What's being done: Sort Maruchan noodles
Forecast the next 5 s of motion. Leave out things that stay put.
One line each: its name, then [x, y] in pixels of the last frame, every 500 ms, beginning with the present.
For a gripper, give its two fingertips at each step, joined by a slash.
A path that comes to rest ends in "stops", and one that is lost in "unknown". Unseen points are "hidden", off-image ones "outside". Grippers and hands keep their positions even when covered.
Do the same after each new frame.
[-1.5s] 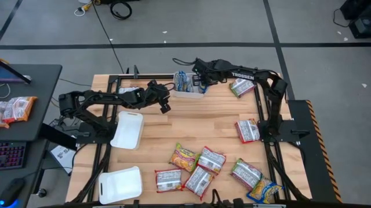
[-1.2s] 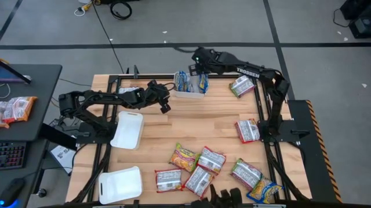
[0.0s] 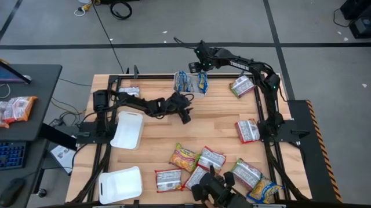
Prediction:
white plastic bin: [190, 86] [193, 88] [196, 89] [197, 90] [198, 91] [199, 92] [201, 93] [201, 94] [202, 94] [199, 96] [191, 99]
blue noodle packet: [180, 81] [183, 82] [187, 83] [188, 84] [189, 85] [191, 86] [192, 88] [192, 89] [194, 88] [190, 91] [180, 96]
blue noodle packet: [185, 82] [188, 84] [191, 86] [192, 87] [193, 88] [195, 89] [196, 90] [197, 91] [198, 91] [195, 93] [185, 97]
blue noodle packet: [203, 83] [203, 88] [204, 93] [203, 95] [203, 94] [202, 94] [202, 94] [201, 95] [202, 94] [199, 95] [191, 98]
robot's left gripper: [191, 103]/[193, 107] [189, 99]/[191, 104] [189, 99]/[191, 103] [188, 98]/[190, 102] [172, 81]/[175, 86] [174, 79]/[177, 83] [183, 92]/[184, 97] [178, 82]/[180, 87] [183, 81]/[184, 85] [185, 95]/[186, 99] [172, 94]/[173, 99]
robot's right gripper: [197, 70]/[202, 69] [201, 79]/[205, 77] [197, 89]/[201, 87] [205, 90]/[208, 87] [207, 85]/[211, 80] [206, 101]/[209, 96] [199, 95]/[202, 89] [207, 99]/[210, 93] [211, 103]/[214, 98] [204, 102]/[205, 96] [192, 105]/[193, 99]

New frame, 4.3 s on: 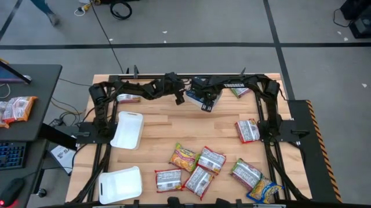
white plastic bin: [203, 94] [192, 98] [188, 101] [188, 101] [191, 101] [194, 102] [192, 104] stops
blue noodle packet: [195, 88] [182, 95] [176, 98] [177, 97] [179, 98] stops
blue noodle packet: [199, 91] [187, 96] [182, 99] [183, 98] [185, 99] [187, 100] stops
blue noodle packet: [203, 94] [193, 97] [188, 100] [188, 99] [191, 100] [193, 101] stops
robot's left gripper: [186, 88]/[188, 92] [176, 98]/[178, 103] [165, 93]/[167, 98] [172, 96]/[174, 101] [174, 93]/[176, 98] [173, 93]/[175, 98] [174, 93]/[177, 97] [169, 92]/[171, 96] [174, 115]/[174, 121] [172, 137]/[171, 144] [169, 148]/[167, 154]
robot's right gripper: [209, 103]/[210, 98] [195, 103]/[196, 98] [194, 107]/[194, 101] [191, 104]/[191, 99] [195, 105]/[195, 99] [202, 108]/[203, 102] [194, 107]/[195, 101] [200, 102]/[201, 96] [199, 150]/[200, 142] [229, 191]/[231, 185] [274, 206]/[277, 201]

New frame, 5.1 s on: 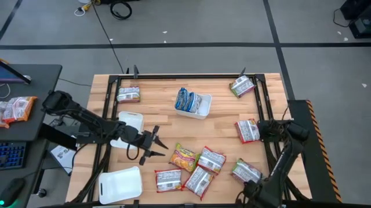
blue and yellow noodle packet: [264, 190] [264, 190] [265, 190] [264, 188] hidden hidden hidden hidden [210, 101] [204, 100] [202, 101]
green and pink noodle packet: [246, 174] [246, 174] [246, 174] [245, 173] [238, 173] stops
robot's left gripper: [168, 150]/[166, 156] [163, 160]/[160, 166] [163, 161]/[159, 167] [164, 159]/[161, 165] [166, 134]/[166, 139] [165, 120]/[166, 125] [163, 109]/[166, 116] [165, 106]/[168, 113] [163, 100]/[167, 107] [170, 103]/[173, 110] [175, 107]/[177, 114]
robot's right gripper: outside/[273, 203] [267, 207]/[279, 204] [265, 203]/[275, 200] [269, 197]/[270, 197] [247, 170]/[247, 170] [216, 127]/[216, 127] [212, 103]/[212, 103] [216, 97]/[216, 97] [212, 99]/[212, 98] [204, 95]/[204, 95] [199, 104]/[199, 104]

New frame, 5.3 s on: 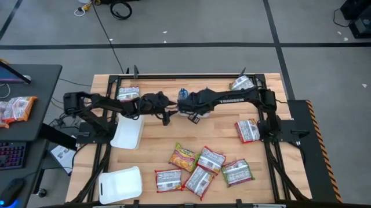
white plastic bin: [194, 105] [194, 104] [194, 104] [194, 104] [194, 104] [194, 104] [194, 104] [191, 100] [187, 95] [186, 92] [187, 90]
blue noodle packet: [182, 99] [182, 99] [183, 99] [183, 99] [183, 99] [183, 99] [183, 99] [180, 97] [176, 94] [175, 91] [175, 88]
blue noodle packet: [189, 101] [189, 101] [190, 102] [190, 102] [190, 102] [190, 102] [190, 102] [187, 98] [183, 94] [182, 91] [183, 88]
blue noodle packet: [195, 103] [196, 103] [196, 103] [197, 103] [197, 103] [197, 103] [197, 103] [194, 99] [190, 93] [189, 90] [189, 88]
blue and yellow noodle packet: [203, 102] [204, 102] [205, 101] [205, 101] [205, 101] [205, 101] [205, 101] [202, 96] [198, 90] [197, 87] [197, 84]
robot's left gripper: [177, 104]/[179, 111] [173, 102]/[174, 110] [169, 106]/[169, 113] [166, 91]/[168, 98] [175, 101]/[177, 109] [175, 103]/[177, 110] [176, 110]/[177, 119] [172, 100]/[176, 106] [161, 92]/[167, 96] [148, 99]/[155, 102] [132, 94]/[139, 97]
robot's right gripper: [201, 108]/[203, 106] [196, 111]/[199, 104] [211, 117]/[216, 109] [219, 120]/[222, 111] [203, 107]/[206, 101] [200, 112]/[201, 109] [214, 127]/[215, 124] [198, 118]/[199, 115] [187, 111]/[189, 109] [175, 113]/[177, 112] [171, 109]/[173, 107]

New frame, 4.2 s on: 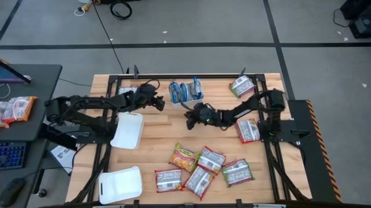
blue noodle packet: [174, 92] [175, 90] [175, 87] stops
green and pink noodle packet: [129, 95] [129, 95] [129, 95] [129, 95] [131, 97] [134, 102] [146, 121] [179, 141] [188, 148] [196, 146] [195, 140]
robot's left gripper: [158, 93]/[164, 97] [139, 99]/[146, 101] [128, 95]/[134, 100] [125, 97]/[130, 102] [129, 99]/[129, 99] [132, 104]/[132, 104] [139, 121]/[139, 122] [173, 145]/[173, 145] [181, 150]/[181, 150] [190, 146]/[190, 148] [182, 130]/[181, 141]
robot's right gripper: [184, 115]/[186, 113] [174, 105]/[176, 104] [172, 125]/[174, 122] [178, 147]/[180, 138] [183, 146]/[185, 137] [195, 141]/[197, 132] [193, 144]/[195, 134] [189, 156]/[188, 143] [193, 155]/[191, 141] [193, 154]/[191, 148] [201, 139]/[202, 133]

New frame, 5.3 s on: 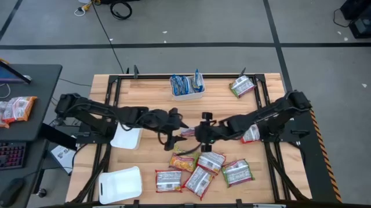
green and pink noodle packet: [189, 132] hidden hidden hidden hidden hidden hidden hidden [128, 104] stops
white plastic bin: [128, 130] [128, 130] [128, 130] [128, 130] [128, 130] [134, 130] [141, 122] [139, 111] [135, 105] stops
robot's left gripper: [189, 128]/[188, 139] [192, 122]/[191, 132] [191, 123]/[190, 130] [151, 121]/[150, 127] [123, 117]/[125, 123] [137, 119]/[137, 125] [149, 112]/[149, 118] [137, 100]/[140, 105] [130, 87]/[135, 96] [126, 89]/[134, 95] [116, 97]/[126, 100]
robot's right gripper: [195, 134]/[195, 128] [190, 131]/[191, 125] [190, 131]/[190, 125] [194, 143]/[196, 132] [196, 150]/[198, 140] [196, 152]/[199, 141] [197, 154]/[199, 143] [198, 156]/[199, 146] [199, 158]/[200, 148] [198, 157]/[200, 147] [202, 164]/[202, 153]

